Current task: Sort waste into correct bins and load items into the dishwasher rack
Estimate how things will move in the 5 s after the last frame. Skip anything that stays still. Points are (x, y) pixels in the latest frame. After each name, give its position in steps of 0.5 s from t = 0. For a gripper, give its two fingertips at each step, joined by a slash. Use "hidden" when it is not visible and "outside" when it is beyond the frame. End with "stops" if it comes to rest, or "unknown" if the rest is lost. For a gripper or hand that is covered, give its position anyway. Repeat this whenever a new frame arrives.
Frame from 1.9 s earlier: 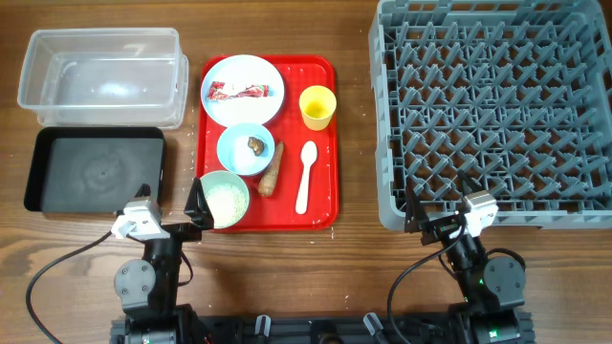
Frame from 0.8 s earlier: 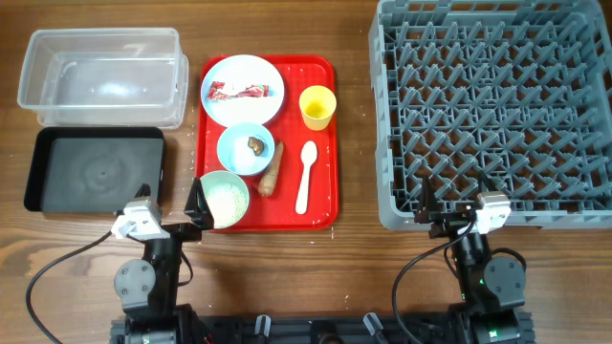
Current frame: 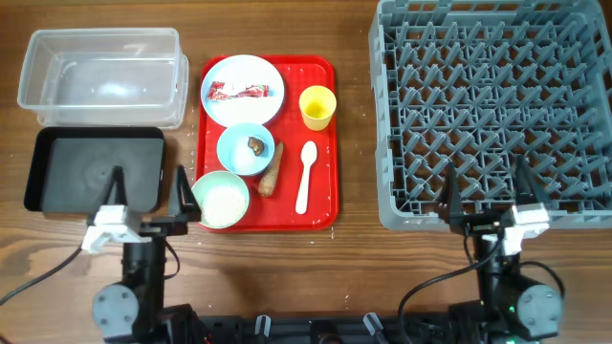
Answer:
red candy wrapper: (238, 91) (238, 91) (238, 91) (238, 91) (241, 92) (242, 85) (208, 45) (125, 81) (132, 79) (134, 82) hidden
white paper napkin: (244, 93) (244, 93) (244, 93) (244, 93) (248, 95) (251, 91) (221, 55) (143, 75) (158, 81) (176, 89) (192, 113)
robot's left gripper: (122, 167)/(178, 165) (130, 85)/(186, 87) (206, 69)/(247, 84) (231, 77)/(262, 98) (239, 89)/(260, 104) (250, 92)/(250, 92) (221, 30)/(221, 30) (110, 55)/(141, 51) (106, 31)/(157, 26) (89, 65)/(127, 39) (168, 74)/(210, 66)
robot's right gripper: (451, 162)/(516, 155) (450, 101)/(519, 89) (395, 107)/(445, 94) (385, 114)/(431, 103) stops

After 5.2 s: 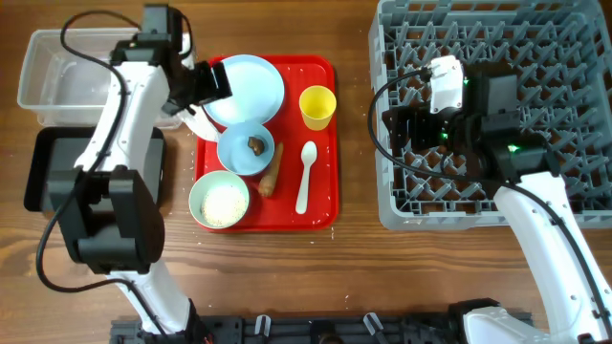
white paper napkin: (199, 122) (203, 126) (208, 130) (212, 135) (212, 138) (212, 138) hidden hidden hidden (91, 95) (91, 95)
light blue plate: (243, 91) (243, 91) (243, 95) (242, 103) (242, 107) (242, 107) (241, 107) (241, 107) (241, 107) (241, 107) (241, 97)
light blue bowl: (246, 149) (246, 149) (250, 152) (258, 159) (263, 161) (263, 161) (263, 161) (263, 161) (263, 161) (263, 161) (261, 155)
brown carrot: (271, 170) (271, 170) (276, 171) (290, 174) (298, 175) stops
robot's left gripper: (185, 105)/(227, 91) (182, 124)/(217, 106) (190, 126)/(211, 115) (201, 119)/(201, 119) (197, 115)/(201, 113) (199, 116)/(199, 116) (186, 56)/(186, 56) (76, 49)/(96, 37) (122, 63)/(168, 49) (249, 124)/(288, 129) (283, 158)/(300, 161)

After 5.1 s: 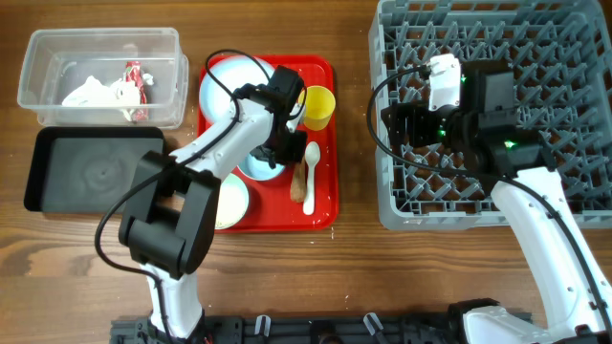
light blue bowl: (261, 154) (201, 148) (132, 147) (115, 140) (190, 103) (240, 86) (241, 91) stops
brown food scrap: hidden (158, 147) (130, 161) (124, 172) hidden hidden hidden (132, 173) stops
pale green bowl: (219, 200) (219, 200) (219, 200) (219, 200) (219, 200) (219, 200) (219, 200) (219, 199) (180, 180) (102, 149) (96, 147)
white rice: (223, 205) (223, 205) (223, 205) (223, 205) (223, 205) (223, 205) (223, 205) (223, 205) (182, 189) (99, 166) (99, 184)
robot's left gripper: (290, 160)/(291, 161) (273, 134)/(273, 134) (120, 140)/(120, 140) (96, 125)/(96, 125) (195, 66)/(195, 66) (262, 96)/(262, 96) (229, 104)/(262, 110) (244, 195)/(259, 192) (236, 150)/(236, 150) (109, 131)/(109, 131) (80, 133)/(80, 133)

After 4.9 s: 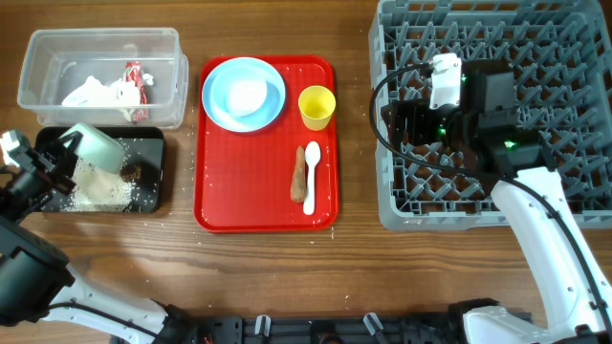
pale green bowl: (96, 147) (99, 146) (119, 140) (224, 147) (239, 170) stops
yellow cup: (318, 107) (318, 107) (318, 107) (318, 107) (318, 107) (318, 107) (318, 107) (319, 106) (308, 97) (307, 90) (317, 98)
robot's left gripper: (80, 134)/(80, 134) (82, 131)/(82, 131) (87, 130)/(87, 130) (247, 141)/(247, 141) (268, 175)/(268, 175) (251, 174)/(276, 180) (288, 97)/(318, 101) (304, 108)/(304, 108) (285, 87)/(285, 87) (300, 100)/(300, 100) (316, 109)/(316, 109)
robot's right gripper: (383, 110)/(429, 103) (383, 110)/(429, 103) (383, 111)/(429, 103) (383, 107)/(429, 100) (384, 113)/(429, 107) (384, 115)/(429, 109) (383, 110)/(429, 104) (383, 110)/(429, 104) (349, 87)/(381, 68) (334, 108)/(339, 72) (322, 112)/(323, 88)

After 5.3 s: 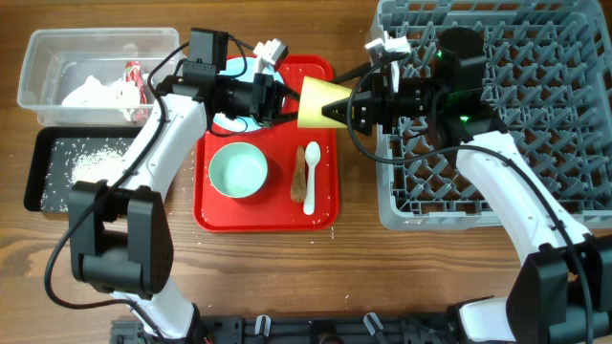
yellow cup: (324, 103) (323, 107) (321, 104) (320, 100) (321, 98) (324, 100) (327, 102) (328, 104) (328, 103) (366, 82) (422, 142)
robot's left gripper: (316, 109)/(316, 109) (316, 108)/(316, 108) (312, 105)/(312, 105) (311, 105)/(311, 105) (312, 105)/(312, 105) (310, 105)/(310, 105) (317, 111)/(317, 111) (317, 111)/(317, 111) (317, 111)/(317, 110) (317, 110)/(319, 104) (258, 109)/(283, 103)
robot's right gripper: (323, 110)/(324, 89) (322, 121)/(324, 96) (333, 113)/(335, 90) (326, 114)/(327, 90) (332, 112)/(333, 91) (347, 97)/(353, 73) (334, 120)/(330, 87) (333, 117)/(330, 89) (332, 116)/(329, 92) (371, 92)/(370, 75) (418, 103)/(447, 110)

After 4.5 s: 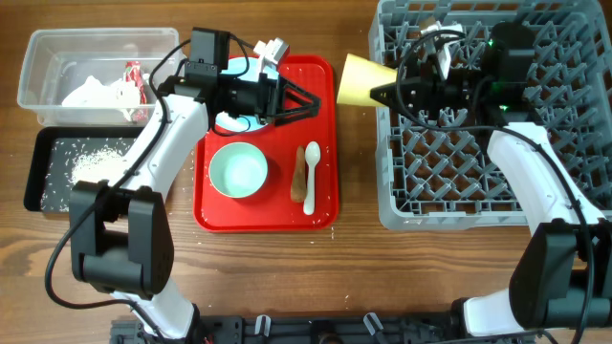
pale green bowl: (238, 170) (238, 170) (238, 170) (238, 169) (239, 166) (239, 162) (379, 64) (454, 27) (434, 48) (423, 59) (423, 59)
yellow cup: (366, 82) (422, 142) (451, 186) (445, 198) hidden hidden hidden (443, 198) stops
robot's left gripper: (317, 110)/(319, 104) (258, 109)/(283, 103) (255, 112)/(281, 105) (246, 111)/(276, 105) (126, 126)/(157, 102) (125, 131)/(161, 103) stops
robot's right gripper: (371, 92)/(370, 75) (418, 103)/(447, 110) (439, 180)/(472, 186) (409, 90)/(447, 95) (255, 147)/(280, 144) (265, 162)/(265, 162) outside (467, 8)/(468, 8) (417, 30)/(441, 9) (300, 10)/(343, 3) (258, 88)/(277, 88)

